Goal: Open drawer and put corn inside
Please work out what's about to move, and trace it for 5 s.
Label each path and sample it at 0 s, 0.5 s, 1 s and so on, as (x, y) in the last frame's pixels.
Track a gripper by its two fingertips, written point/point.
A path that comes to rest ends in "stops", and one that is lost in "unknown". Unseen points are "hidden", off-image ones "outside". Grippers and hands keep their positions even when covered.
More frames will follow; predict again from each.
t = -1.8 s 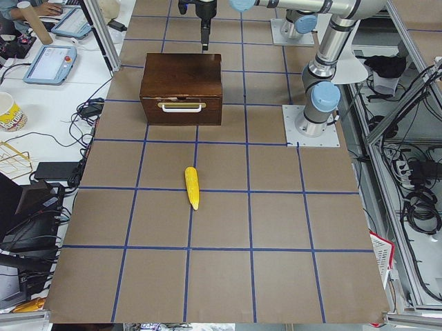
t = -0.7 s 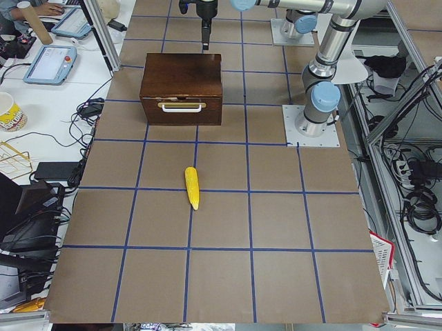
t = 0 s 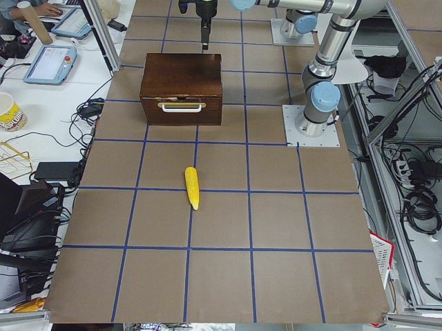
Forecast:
robot's left gripper: (206, 50)/(207, 36) (206, 50)/(207, 36) (205, 52)/(206, 38) (197, 70)/(200, 55) (193, 97)/(195, 79) (188, 118)/(190, 99) (186, 125)/(186, 106) stops

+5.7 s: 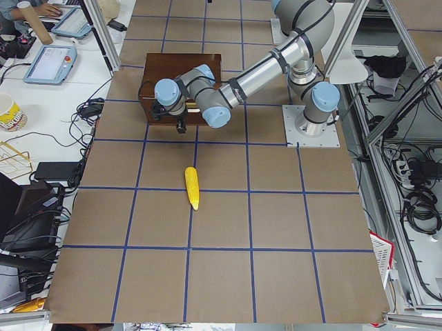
wooden drawer with white handle: (182, 95) (182, 96) (181, 98) (181, 101) (181, 103) (181, 107) (181, 111) (181, 113) (181, 115) stops
robot's left gripper: (185, 129)/(184, 110) (183, 130)/(183, 111) (182, 131)/(182, 113) (182, 136)/(182, 118) (181, 139)/(182, 121) (182, 145)/(183, 126) (183, 149)/(183, 130) (183, 150)/(183, 131) (183, 153)/(183, 134) stops

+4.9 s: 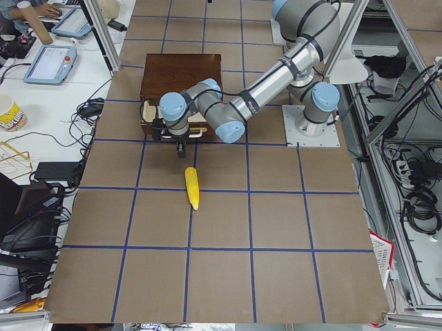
robot's left gripper: (184, 155)/(184, 135) (183, 152)/(183, 133) (188, 156)/(192, 138) (189, 162)/(197, 144) (189, 171)/(203, 155) (184, 181)/(203, 171) (180, 183)/(201, 178) (180, 180)/(201, 178) (181, 183)/(201, 181) (186, 186)/(206, 183) (186, 190)/(203, 188)

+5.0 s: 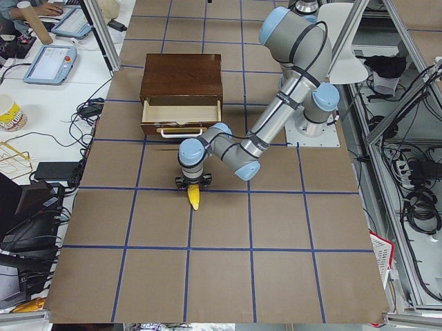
yellow corn cob: (192, 188) (191, 187) (190, 186) (185, 177) (171, 152) (175, 133) (181, 114) (186, 101) (189, 105) (193, 110) (195, 119)
robot's left gripper: (186, 190)/(203, 188) (187, 191)/(196, 190) (187, 190)/(195, 189) (183, 183)/(189, 182) (168, 153)/(174, 151) (166, 117)/(171, 114) (180, 104)/(182, 100) (188, 107)/(189, 103) (193, 112)/(193, 107) (194, 115)/(194, 106) (193, 114)/(193, 98)

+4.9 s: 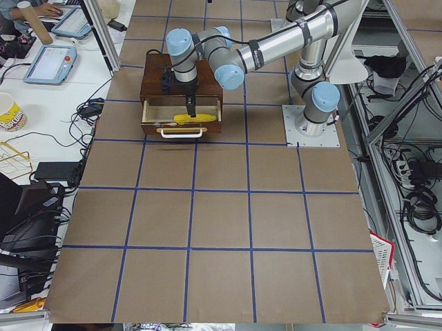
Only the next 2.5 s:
robot's left gripper: (194, 116)/(194, 100) (193, 102)/(193, 86) (201, 69)/(202, 55) (210, 52)/(211, 39) (211, 46)/(213, 32) (213, 44)/(215, 31)

